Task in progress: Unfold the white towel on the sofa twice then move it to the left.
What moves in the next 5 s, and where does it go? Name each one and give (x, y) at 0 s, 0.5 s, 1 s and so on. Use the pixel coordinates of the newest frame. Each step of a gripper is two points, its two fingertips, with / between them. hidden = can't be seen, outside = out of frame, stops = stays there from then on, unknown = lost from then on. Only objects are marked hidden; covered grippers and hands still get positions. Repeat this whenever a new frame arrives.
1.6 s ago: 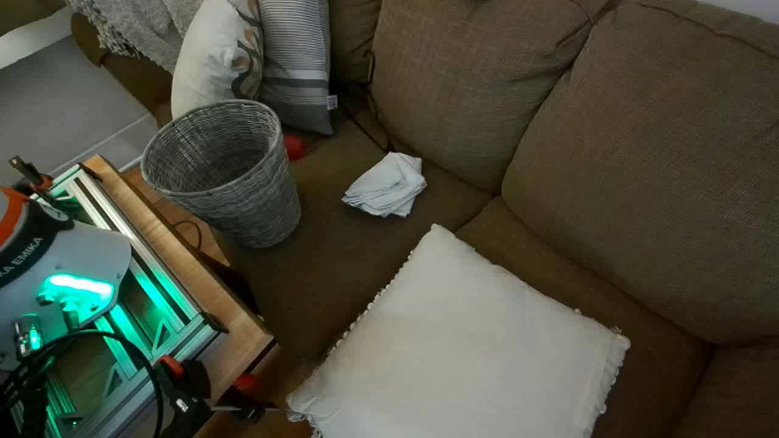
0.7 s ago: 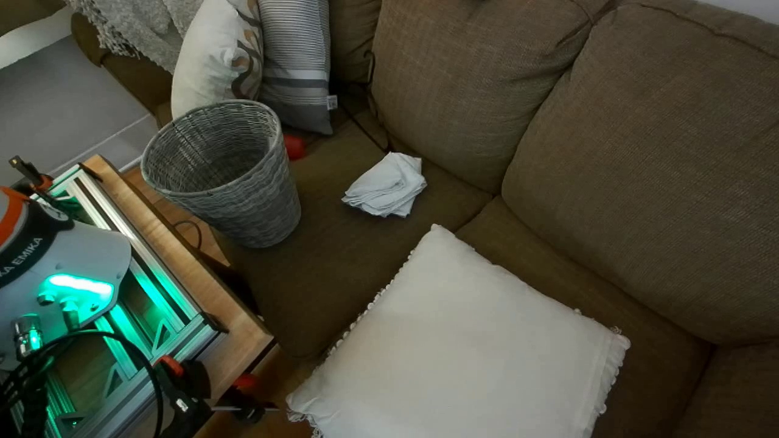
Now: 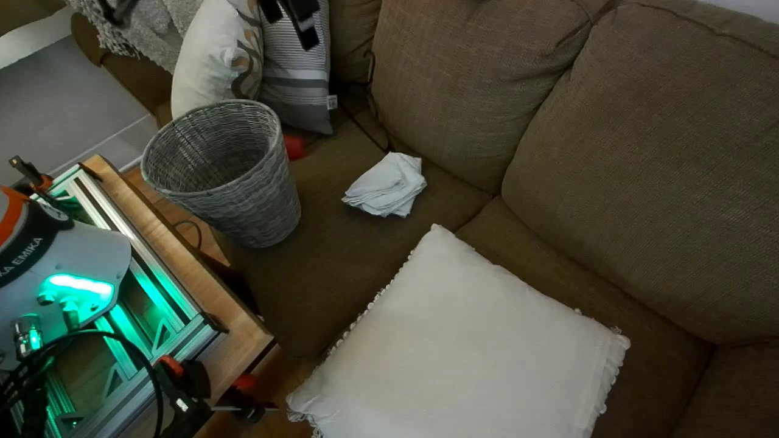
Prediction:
gripper: (314, 49)/(280, 26) (330, 133)/(302, 106) (333, 129)/(303, 102) (339, 151)/(305, 126) (350, 173)/(318, 150) (351, 169)/(318, 146) (351, 169)/(318, 146) (350, 167)/(318, 143) (352, 166)/(320, 142) (354, 161)/(322, 139) (375, 179)/(346, 156)

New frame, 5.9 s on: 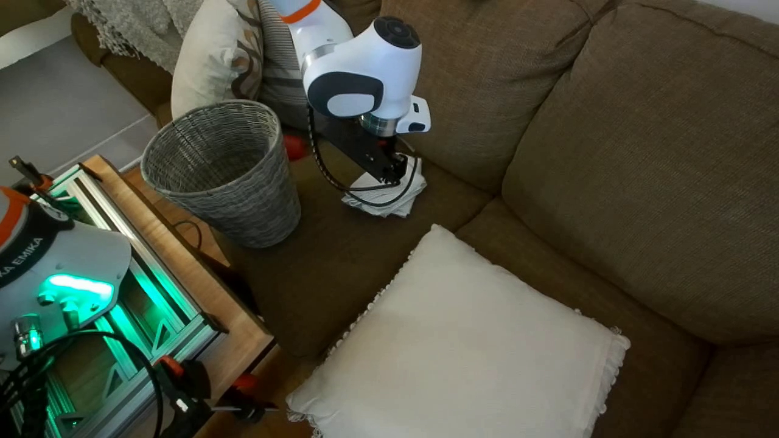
white towel: (386, 185) (386, 185) (385, 186) (385, 186) (376, 183) (368, 182) stops
gripper: (387, 181)/(360, 160) (397, 188)/(372, 171) (403, 186)/(386, 176) (396, 183)/(393, 181) (361, 161)/(359, 159) (333, 144)/(323, 138) (372, 152)/(344, 139) (411, 185)/(378, 172) (404, 191)/(372, 178) (398, 202)/(378, 193) (399, 196)/(390, 192)

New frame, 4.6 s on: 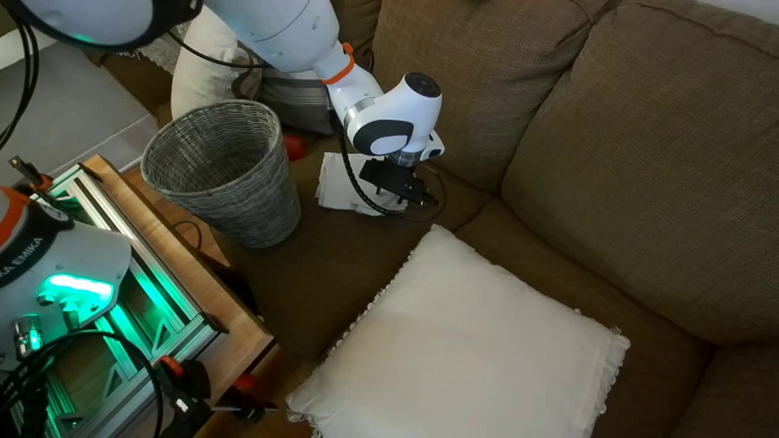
white towel: (364, 183) (364, 183) (364, 183) (364, 183) (364, 183) (364, 183) (364, 183) (364, 183) (364, 183) (405, 197) (446, 211)
gripper: (400, 202)/(380, 193) (401, 195)/(391, 191) (413, 192)/(386, 181) (401, 191)/(382, 184) (393, 190)/(388, 188) (412, 191)/(390, 183) (408, 195)/(387, 186) (401, 193)/(394, 190) (398, 192)/(397, 191) (481, 184)/(480, 184) (546, 211)/(532, 207)

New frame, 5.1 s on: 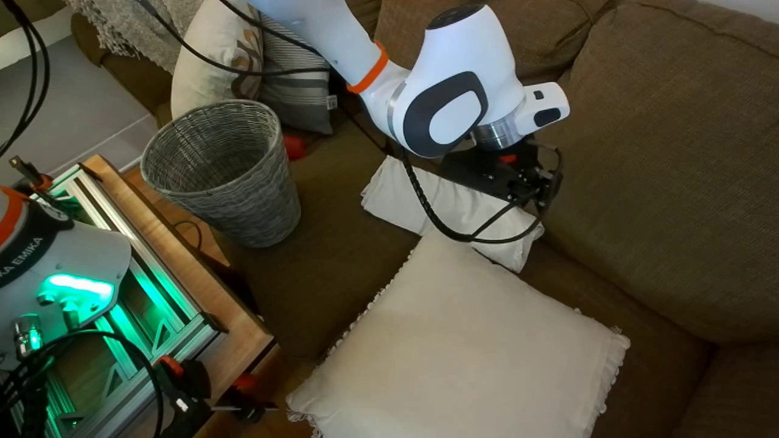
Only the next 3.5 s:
white towel: (452, 213) (452, 213) (452, 213) (452, 213) (452, 213) (452, 213) (443, 207) (432, 200)
gripper: (543, 211)/(526, 205) (460, 186)/(429, 177) (378, 185)/(346, 176) (381, 161)/(351, 154) (392, 166)/(367, 156) (400, 177)/(376, 168) (398, 176)/(384, 171) (373, 160)/(371, 159)

